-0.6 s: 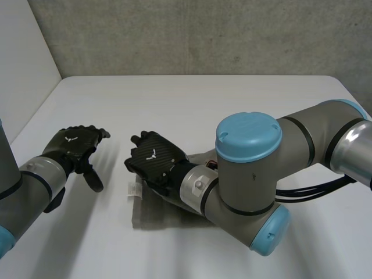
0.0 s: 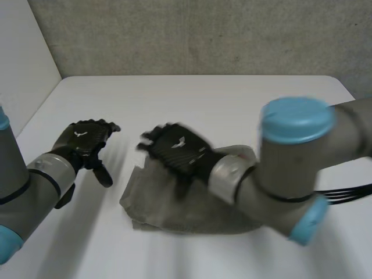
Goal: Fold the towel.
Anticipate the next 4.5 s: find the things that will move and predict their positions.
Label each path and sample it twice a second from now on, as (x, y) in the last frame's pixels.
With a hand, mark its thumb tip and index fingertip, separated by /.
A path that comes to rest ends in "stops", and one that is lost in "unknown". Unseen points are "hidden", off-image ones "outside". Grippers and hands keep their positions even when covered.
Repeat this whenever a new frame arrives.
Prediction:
gray towel: (197, 192) (197, 192) (197, 192) (198, 188) (198, 187) (198, 187) (208, 191) (219, 195) (214, 198) (206, 200)
left robot hand: (109, 184)/(119, 129) (123, 201)/(133, 148) (138, 219)/(147, 168) (140, 234)/(151, 182) (129, 221)/(137, 168) (125, 210)/(131, 156) (125, 208)/(130, 154) (125, 206)/(130, 153) (139, 199)/(141, 146) (155, 190)/(155, 138)
right robot hand: (180, 196)/(138, 146) (222, 212)/(193, 174) (264, 228)/(247, 201) (272, 206)/(252, 164) (270, 217)/(248, 174) (262, 210)/(250, 180) (256, 193)/(245, 170) (250, 177)/(239, 160) (237, 182)/(222, 148) (223, 192)/(202, 136)

